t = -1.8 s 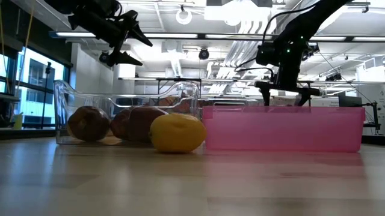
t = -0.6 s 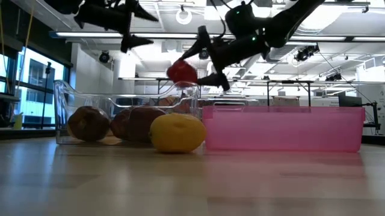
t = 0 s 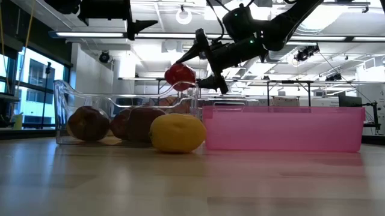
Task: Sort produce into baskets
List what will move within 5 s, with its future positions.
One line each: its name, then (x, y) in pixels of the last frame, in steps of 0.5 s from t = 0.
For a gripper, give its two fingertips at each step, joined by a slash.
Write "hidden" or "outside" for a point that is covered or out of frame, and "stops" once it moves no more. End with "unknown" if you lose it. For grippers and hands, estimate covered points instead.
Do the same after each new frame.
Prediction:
robot's left gripper: (159, 22)/outside (161, 20)/outside (161, 20)/outside (164, 19)/outside (175, 28)/(175, 1) (173, 5)/outside outside outside stops
robot's right gripper: (177, 64)/(189, 86) (177, 63)/(189, 86) (183, 54)/(192, 77) (220, 50)/(231, 69) (271, 62)/(282, 81) (366, 38)/outside outside outside outside outside outside

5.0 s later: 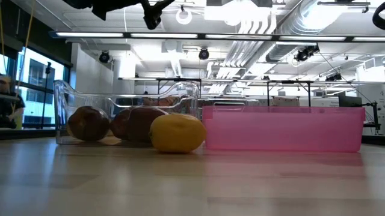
red apple: hidden hidden hidden hidden hidden (307, 39) (189, 49) (173, 72) (172, 89) hidden hidden
robot's right gripper: outside outside outside outside outside (283, 39)/(301, 54) (178, 44)/(191, 56) (164, 68)/(176, 80) (164, 68)/(177, 81) (165, 63)/(181, 82) (210, 60)/(225, 73)

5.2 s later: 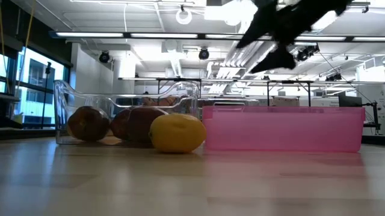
yellow lemon: hidden hidden hidden hidden hidden hidden hidden hidden (253, 69) (237, 115) (233, 134)
robot's right gripper: (236, 51)/(250, 73) outside/(271, 24) outside outside outside outside outside (305, 32)/(312, 50) (243, 62)/(254, 70) (237, 62)/(257, 75) outside/(210, 35)

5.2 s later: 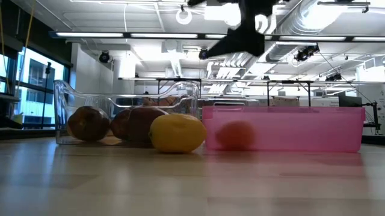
yellow lemon: (177, 133) (177, 133) (178, 133) (179, 133) (180, 133) (235, 133) (278, 133) (271, 134) stops
robot's right gripper: (191, 8)/(207, 54) (179, 73)/(185, 81) (177, 120)/(180, 108) (176, 128)/(179, 114) (187, 142)/(185, 131) (226, 44)/(225, 44) (255, 62)/(265, 71) (252, 56)/(261, 63) (251, 57)/(259, 60) stops

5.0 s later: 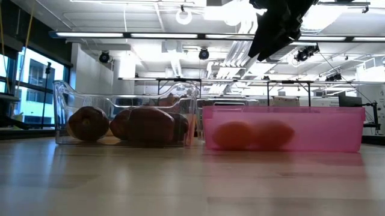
yellow-orange citrus fruit: hidden hidden hidden (236, 50) (232, 68) hidden hidden hidden hidden hidden hidden
robot's left gripper: outside outside (62, 6)/outside (227, 47)/(233, 36) (240, 73)/(249, 66) (226, 81)/(243, 65) (142, 54)/(146, 46) (97, 84)/(107, 79) (80, 107)/(92, 107) (83, 118)/(95, 118) (79, 119)/(97, 118)
robot's right gripper: (251, 57)/(259, 60) (251, 57)/(259, 61) (254, 53)/(262, 58) (264, 21)/(273, 34) (271, 24)/(279, 35) (272, 27)/(280, 35) (273, 29)/(281, 36) (261, 23)/(273, 34) (249, 41)/(263, 51) stops

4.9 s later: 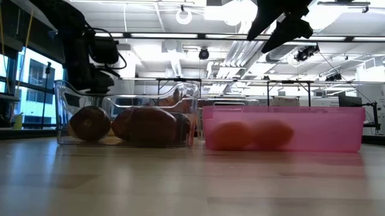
orange mandarin: (83, 126) (58, 126) (46, 126) (42, 126) (37, 126) (40, 126) (44, 126) (44, 124) (85, 93) (141, 53) (187, 58)
robot's left gripper: (79, 119)/(97, 117) (69, 117)/(88, 119) (66, 109)/(83, 110) (46, 98)/(64, 100) (46, 108)/(70, 111) (40, 109)/(69, 112) (31, 125)/(64, 127) (34, 132)/(66, 133) (84, 93)/(98, 89) (134, 38)/(143, 26) (203, 70)/(214, 58)
robot's right gripper: (249, 41)/(262, 52) (249, 41)/(262, 52) (249, 41)/(262, 52) (249, 41)/(262, 52) (249, 41)/(262, 52) (248, 42)/(261, 52) (248, 42)/(261, 52) (249, 43)/(261, 52) (253, 47)/(266, 55) (255, 7)/(267, 20) (261, 2)/(273, 15)

